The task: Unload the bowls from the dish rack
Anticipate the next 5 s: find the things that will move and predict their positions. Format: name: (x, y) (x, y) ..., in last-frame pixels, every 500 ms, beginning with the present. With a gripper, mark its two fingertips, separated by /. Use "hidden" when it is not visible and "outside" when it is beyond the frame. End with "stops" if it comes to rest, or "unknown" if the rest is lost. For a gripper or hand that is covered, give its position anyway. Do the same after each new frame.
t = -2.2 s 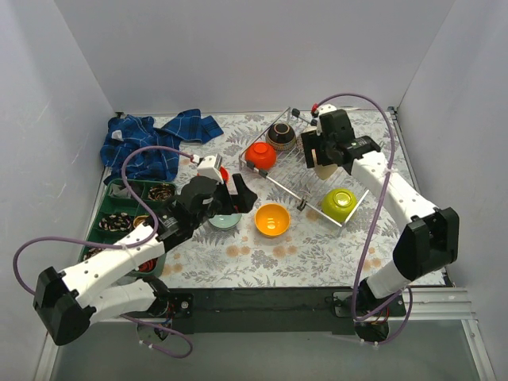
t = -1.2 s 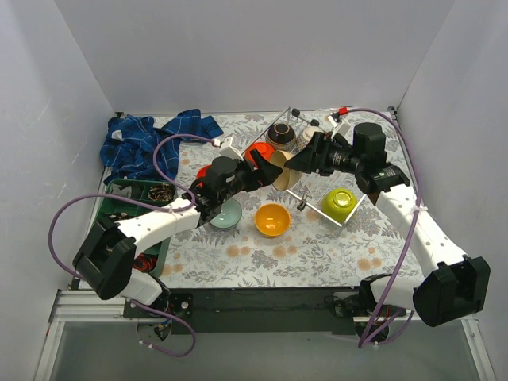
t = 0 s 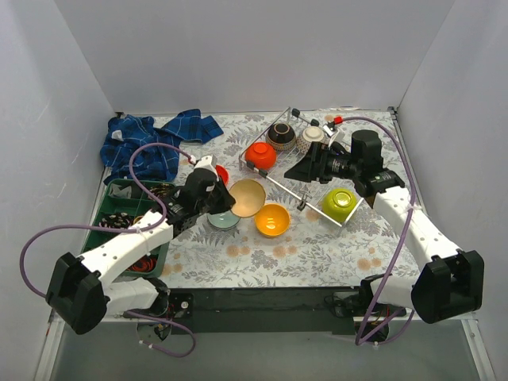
tan bowl: (247, 198) (244, 215) (240, 232) stops
robot's left gripper: (232, 200)/(234, 200) (221, 227)/(223, 227) (222, 239)/(224, 239) (223, 234)/(225, 234) (221, 231)/(237, 229) (208, 221)/(236, 216) (200, 222)/(229, 215) (193, 222)/(223, 215) (192, 224)/(221, 216) (190, 226)/(220, 217) (188, 227)/(218, 218)
robot's right gripper: (285, 173)/(297, 174) (290, 175)/(308, 174) (294, 175)/(313, 174) (298, 176)/(318, 174) (302, 169)/(324, 165) (304, 158)/(325, 147) (300, 156)/(318, 139) (303, 154)/(315, 134) stops

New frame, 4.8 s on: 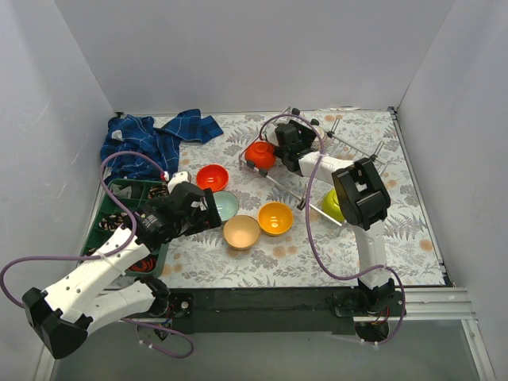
white patterned bowl: (313, 141) (313, 141) hidden hidden (310, 157) (300, 157) (283, 166) (275, 171) (269, 175) (240, 187) (224, 198)
robot's left gripper: (189, 226)/(219, 218) (188, 227)/(217, 217) (191, 221)/(220, 212) (203, 209)/(230, 202) (227, 194)/(253, 191) (243, 181)/(263, 177) (259, 176)/(271, 176) (268, 174)/(273, 173) (266, 174)/(267, 174) (224, 188)/(226, 188) (206, 205)/(209, 204)
robot's right gripper: (302, 151)/(313, 132) (303, 150)/(311, 134) (301, 154)/(312, 138) (298, 159)/(313, 144) (294, 161)/(313, 150) (293, 148)/(312, 144) (282, 158)/(296, 158) (278, 161)/(288, 163) (279, 163)/(288, 165) (286, 172)/(302, 169) (292, 176)/(311, 173)

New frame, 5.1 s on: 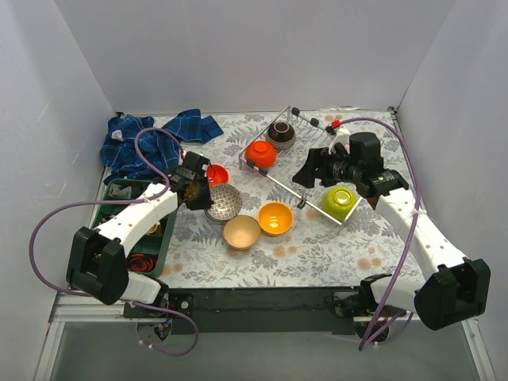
red bowl: (260, 156) (260, 156) (260, 156) (260, 156) (260, 156) (260, 156) (260, 156) (260, 156) (260, 156) (263, 156) (281, 154)
robot's left gripper: (207, 207)/(209, 206) (208, 207)/(211, 207) (203, 203)/(213, 201) (204, 204)/(206, 204) (197, 200)/(213, 194) (184, 194)/(211, 186) (183, 196)/(210, 186) (180, 198)/(207, 187) (177, 200)/(203, 189) (175, 203)/(201, 191) (180, 202)/(206, 191)
robot's right gripper: (293, 178)/(312, 174) (294, 177)/(313, 173) (295, 178)/(314, 174) (293, 179)/(311, 176) (280, 163)/(297, 167) (266, 148)/(280, 158) (264, 148)/(277, 161) (264, 145)/(277, 160) (264, 147)/(275, 160) (266, 149)/(277, 160) (274, 149)/(288, 156)

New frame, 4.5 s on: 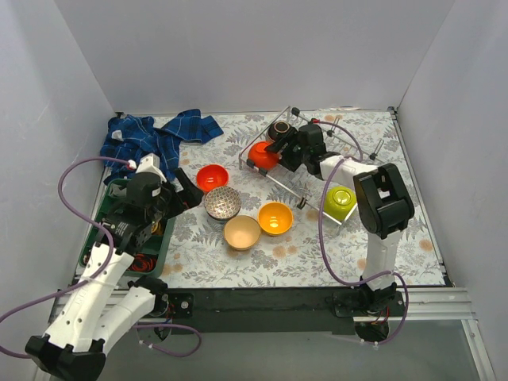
red bowl: (264, 156) (282, 154) (301, 153) (286, 172) (266, 175) (256, 179) (248, 183) (242, 175) (233, 157) (219, 163) (212, 172)
robot's left gripper: (176, 203)/(201, 191) (180, 202)/(206, 191) (191, 197)/(216, 187) (204, 171)/(228, 161) (215, 167)/(238, 155) (222, 173)/(242, 162) (231, 186)/(240, 180) (233, 187)/(234, 187) (222, 162)/(223, 162) (200, 157)/(202, 157) (195, 173)/(197, 172)
robot's right gripper: (267, 149)/(278, 161) (275, 149)/(290, 155) (298, 155)/(317, 148) (283, 181)/(293, 164) (264, 187)/(269, 175) (256, 193)/(255, 184) (249, 196)/(246, 187) (248, 197)/(243, 189) (258, 199)/(258, 185) (261, 201)/(277, 180) (283, 196)/(307, 180)

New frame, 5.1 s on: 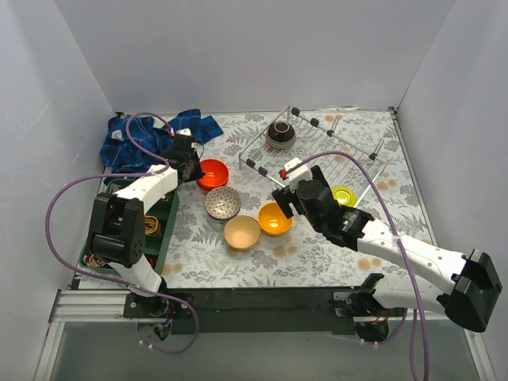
robot's left gripper: (195, 175)/(198, 174) (189, 171)/(203, 167) (193, 164)/(206, 159) (196, 170)/(208, 165) (191, 168)/(210, 161) (176, 172)/(202, 163) (171, 191)/(197, 178) (167, 196)/(192, 183) (167, 200)/(192, 186) stops
robot's right gripper: (284, 197)/(309, 181) (286, 197)/(311, 183) (291, 194)/(316, 183) (291, 195)/(317, 184) (293, 181)/(318, 172) (295, 147)/(319, 147) (282, 132)/(303, 138) (279, 131)/(296, 139) (283, 126)/(298, 139) stops

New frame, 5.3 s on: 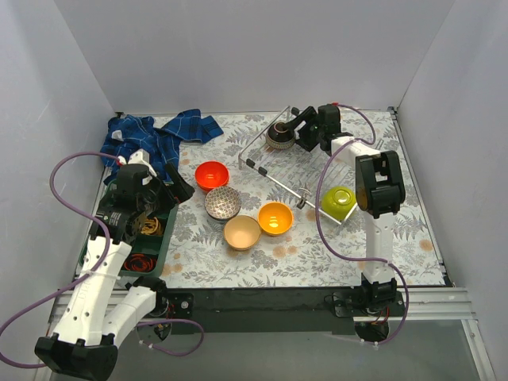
dark brown bowl: (280, 136) (292, 148) (302, 162) (305, 167) (300, 170) (289, 168) (274, 167) (252, 180) (245, 184) (237, 175) (230, 165)
robot's left gripper: (167, 203)/(193, 189) (168, 206)/(193, 192) (170, 204)/(195, 191) (174, 202)/(200, 191) (185, 201)/(210, 190) (191, 197)/(216, 186) (202, 169)/(226, 157) (211, 167)/(234, 155) (220, 186)/(238, 177) (229, 189)/(231, 188) (216, 168)/(219, 168)
robot's right gripper: (286, 127)/(297, 141) (295, 137)/(308, 149) (302, 153)/(319, 158) (305, 160)/(324, 158) (294, 169)/(312, 156) (286, 172)/(298, 154) (267, 180)/(273, 164) (249, 194)/(246, 183) (243, 199)/(237, 190) (242, 201)/(235, 193) (254, 203)/(250, 191)

